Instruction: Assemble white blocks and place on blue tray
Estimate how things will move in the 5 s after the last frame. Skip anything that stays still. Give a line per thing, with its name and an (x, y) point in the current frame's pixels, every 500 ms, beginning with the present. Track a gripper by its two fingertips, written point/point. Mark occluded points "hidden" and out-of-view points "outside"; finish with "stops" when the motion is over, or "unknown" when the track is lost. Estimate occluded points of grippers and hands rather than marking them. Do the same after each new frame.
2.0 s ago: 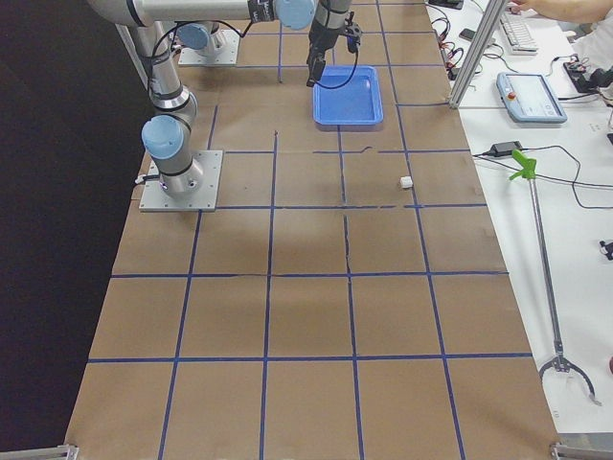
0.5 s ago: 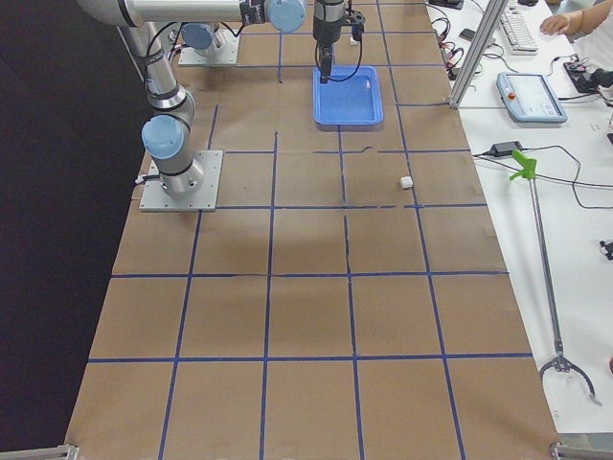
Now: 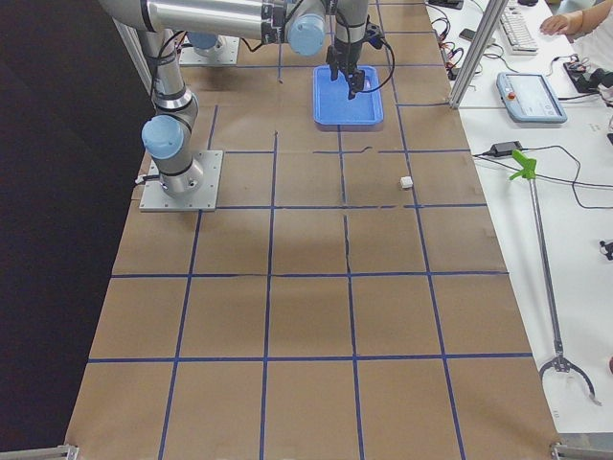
white block: hidden hidden hidden (354, 40) (354, 40) (353, 49) (350, 64) (341, 77) (337, 85) (339, 89) (340, 91)
robot's left gripper: outside/(354, 11) (356, 23)/(358, 34) (355, 37)/(356, 48) (354, 39)/(354, 48) (355, 41)/(355, 46) (357, 44)/(354, 49) (353, 65)/(346, 68) (342, 81)/(334, 81) (341, 89)/(333, 89) (345, 93)/(337, 93) (346, 92)/(336, 93)
robot's right gripper: (336, 82)/(351, 99) (365, 104)/(392, 111) (403, 129)/(432, 128) (411, 154)/(437, 150) (406, 173)/(430, 170) (398, 182)/(422, 180) (401, 184)/(413, 182) (405, 182)/(414, 181) (399, 170)/(408, 169) (375, 151)/(384, 151) (355, 133)/(364, 133)

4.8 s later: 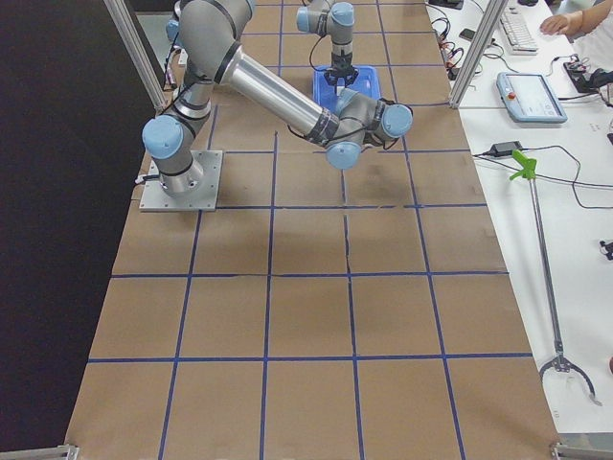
robot's left gripper: (345, 93)/(337, 93) (349, 89)/(335, 90) (350, 65)/(336, 67) (336, 31)/(321, 33) (326, 9)/(312, 12) outside/(320, 6) outside/(325, 1) outside stops
robot's right gripper: (364, 142)/(374, 142) (348, 124)/(358, 124) (342, 117)/(351, 117) (338, 98)/(347, 98) (333, 89)/(342, 89) (329, 97)/(337, 97) (331, 99)/(339, 98) stops

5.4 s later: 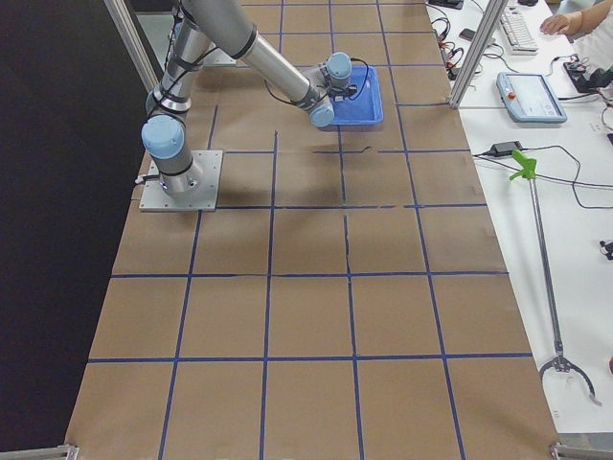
robot's right gripper: (335, 98)/(343, 97) (335, 98)/(343, 98) (336, 98)/(344, 98) (336, 98)/(344, 98) (336, 98)/(344, 98) (336, 98)/(344, 97) (336, 98)/(345, 97) (335, 98)/(345, 97) (332, 96)/(351, 96) (336, 91)/(359, 94) (343, 82)/(364, 93)

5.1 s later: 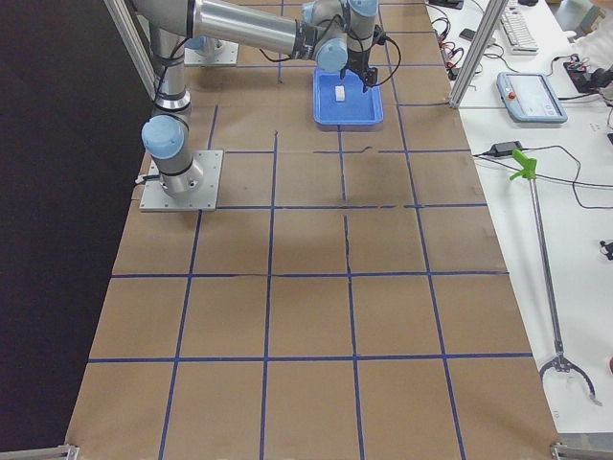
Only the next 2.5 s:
robot's right gripper: (344, 80)/(364, 92) (335, 74)/(345, 91) (320, 64)/(324, 82) (320, 68)/(322, 87) (323, 58)/(326, 76) (327, 60)/(330, 78)

